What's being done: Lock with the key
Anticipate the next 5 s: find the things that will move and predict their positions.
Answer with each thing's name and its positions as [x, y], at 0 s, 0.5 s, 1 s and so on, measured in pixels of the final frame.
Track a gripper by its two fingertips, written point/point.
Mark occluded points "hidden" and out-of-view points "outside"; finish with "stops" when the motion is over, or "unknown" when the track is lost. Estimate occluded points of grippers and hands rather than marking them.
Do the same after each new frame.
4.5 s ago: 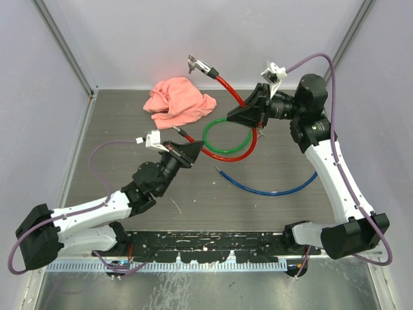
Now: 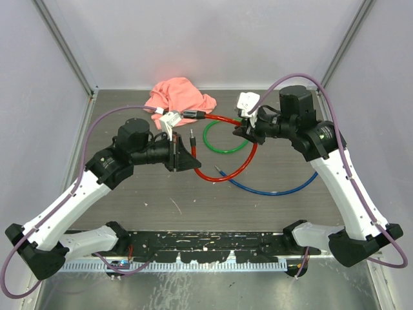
red cable lock: [218, 145] [219, 149] [220, 151] [220, 153] [220, 155] [218, 168] [215, 185] [206, 164] [196, 137] [194, 134] [195, 140]
robot's left gripper: [199, 163]/[201, 164] [200, 163]/[201, 164] [200, 164]/[201, 164] [200, 163]/[201, 164] [197, 166]/[198, 167] [192, 170]/[192, 172] [188, 148]/[189, 149] [178, 92]/[180, 92] [173, 82]/[174, 82] [165, 105]/[167, 105] [164, 122]/[165, 122]
robot's right gripper: [234, 131]/[235, 128] [235, 136]/[235, 132] [236, 139]/[236, 136] [238, 136]/[238, 132] [237, 141]/[236, 128] [228, 148]/[230, 129] [234, 149]/[238, 138] [233, 138]/[233, 135] [233, 138]/[235, 135] [249, 125]/[257, 122] [261, 136]/[267, 135]

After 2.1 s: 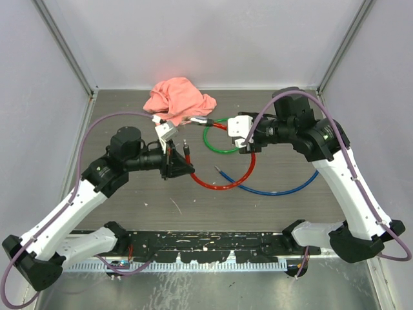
red cable lock: [220, 156] [217, 172] [214, 184] [204, 157] [193, 130] [194, 135] [195, 141] [197, 147] [198, 154] [197, 152] [196, 147]
robot's left gripper: [194, 168]/[195, 169] [191, 171]/[192, 172] [185, 136]/[186, 136] [177, 84]/[179, 84] [171, 85]/[173, 85] [164, 111]/[166, 111] [164, 122]/[166, 123] [165, 122]/[166, 123] [175, 107]/[177, 108] [170, 109]/[172, 109] [170, 115]/[171, 116]
robot's right gripper: [236, 142]/[235, 125] [230, 149]/[234, 132] [235, 144]/[238, 134] [233, 139]/[233, 137] [234, 139]/[236, 135] [255, 123]/[262, 121] [261, 135]/[266, 134] [269, 139]/[277, 137] [234, 169]/[235, 148] [215, 193]/[215, 177] [203, 189]/[204, 183]

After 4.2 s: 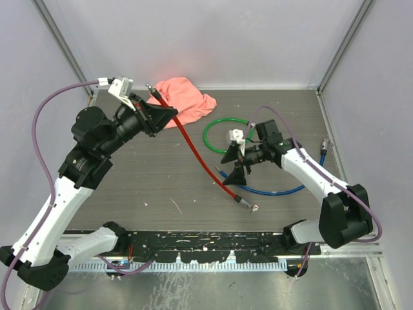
red cable lock: [198, 156] [197, 151] [196, 146] [195, 141] [193, 135] [192, 130] [191, 125] [190, 120] [189, 115] [187, 110] [186, 105]
robot's left gripper: [174, 108]/[176, 109] [169, 110]/[170, 111] [168, 116]/[169, 117] [152, 120]/[155, 123] [153, 151]/[162, 157] [167, 147]/[175, 156] [179, 148]/[186, 159] [193, 159]/[195, 161] [179, 133]/[181, 135] [182, 124]/[184, 127] [172, 118]/[174, 121]
robot's right gripper: [223, 183]/[221, 163] [212, 192]/[212, 181] [202, 186]/[202, 185] [212, 144]/[213, 141] [228, 93]/[229, 90] [234, 84]/[236, 81] [232, 87]/[234, 84] [231, 89]/[232, 85] [219, 108]/[222, 99] [214, 122]/[218, 108] [226, 112]/[227, 106]

